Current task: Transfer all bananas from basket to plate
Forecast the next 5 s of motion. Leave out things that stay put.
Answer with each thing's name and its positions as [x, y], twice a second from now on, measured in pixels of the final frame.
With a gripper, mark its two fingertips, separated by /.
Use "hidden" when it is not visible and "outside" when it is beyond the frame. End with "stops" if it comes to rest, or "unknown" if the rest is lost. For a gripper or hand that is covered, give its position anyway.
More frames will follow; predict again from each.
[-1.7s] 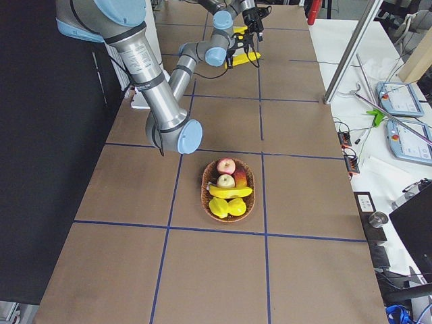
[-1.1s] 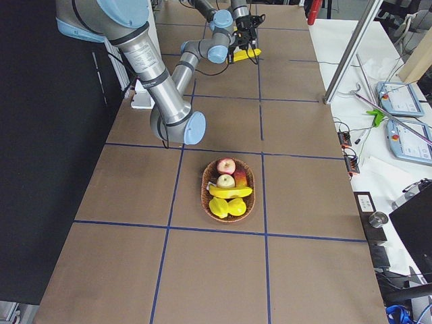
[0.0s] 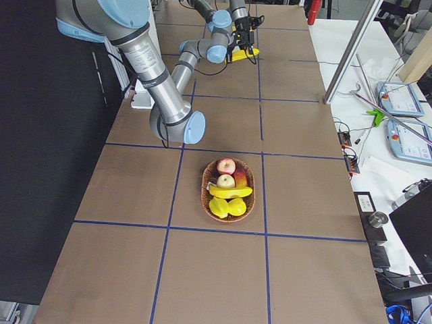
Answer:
yellow banana: [243, 55] [243, 54] [243, 52] [242, 46] [240, 43] [239, 39] [238, 36] [238, 36] [239, 38] stops
robot's left gripper: [247, 58]/[251, 55] [248, 58]/[251, 56] [248, 56]/[251, 54] [246, 50]/[249, 48] [249, 42]/[251, 42] [240, 38]/[243, 38] [238, 36]/[240, 37] [241, 34]/[243, 35] [241, 33]/[245, 35] [241, 28]/[247, 31] [245, 28]/[249, 30]
robot's right gripper: [230, 57]/[230, 63] [230, 56]/[230, 62] [230, 51]/[231, 64] [232, 56]/[232, 72] [238, 79]/[238, 95] [241, 102]/[243, 118] [240, 109]/[243, 126] [240, 109]/[243, 126] [240, 109]/[243, 125] [240, 111]/[243, 128] [232, 131]/[237, 148]

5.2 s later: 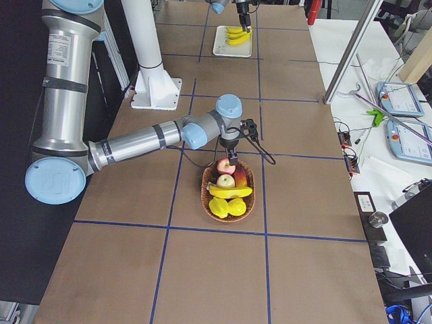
robot's right gripper: [227, 143]/[232, 161] [221, 169]/[227, 186] [224, 174]/[230, 190] [225, 180]/[235, 193] [238, 181]/[249, 193] [239, 187]/[250, 198] [236, 185]/[246, 196] [234, 188]/[244, 200] [231, 191]/[240, 201] [231, 192]/[238, 200] [233, 187]/[236, 191]

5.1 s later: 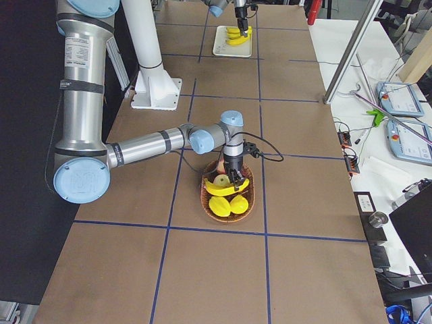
yellow banana: [227, 189] [226, 175] [230, 145] [236, 113] [236, 92] [232, 78] [229, 69] [229, 66] stops
robot's left gripper: [241, 36]/[245, 38] [241, 36]/[245, 38] [243, 37]/[247, 38] [246, 43]/[248, 42] [244, 48]/[244, 45] [246, 52]/[247, 49] [247, 57]/[250, 53] [247, 58]/[250, 53] [247, 59]/[250, 54] [246, 61]/[249, 57] [244, 63]/[247, 59]
robot's right gripper: [232, 187]/[236, 191] [231, 174]/[235, 177] [237, 140]/[240, 144] [242, 107]/[245, 111] [240, 89]/[242, 93] [236, 75]/[237, 80] [231, 68]/[232, 73] [230, 64]/[231, 69] stops

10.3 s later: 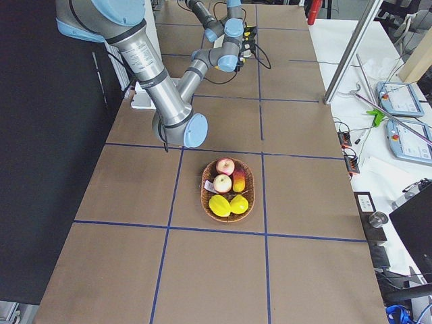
yellow banana: [229, 63] [234, 56] [238, 48] [240, 43] [241, 40] [241, 39] [243, 42] [246, 44] stops
robot's left gripper: [241, 67]/[241, 66] [241, 66]/[242, 66] [249, 54]/[251, 54] [253, 41]/[256, 40] [251, 36]/[253, 35] [252, 36]/[254, 34] [252, 37]/[254, 36] [248, 38]/[252, 36] [248, 28]/[251, 27] [249, 20]/[250, 22] [251, 12]/[249, 16]
robot's right gripper: [232, 55]/[236, 70] [230, 58]/[234, 74] [234, 72]/[236, 88] [240, 95]/[244, 111] [242, 121]/[248, 138] [242, 131]/[249, 149] [242, 133]/[249, 150] [242, 134]/[249, 152] [244, 139]/[251, 156] [247, 152]/[257, 170] [248, 164]/[260, 182]

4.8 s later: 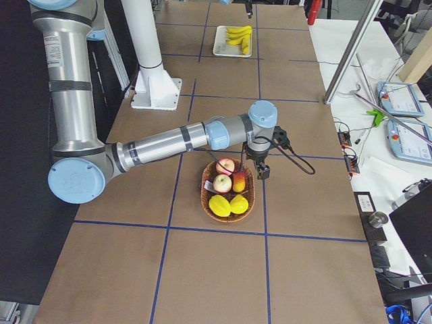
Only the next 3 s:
robot's left gripper: [250, 15]/[249, 19] [251, 7]/[248, 12] outside/[245, 2] outside outside stops
robot's right gripper: [248, 160]/[259, 178] [249, 167]/[261, 185] [246, 172]/[259, 191] [235, 186]/[244, 207] [222, 197]/[225, 221] [222, 200]/[225, 223] [223, 203]/[226, 227]

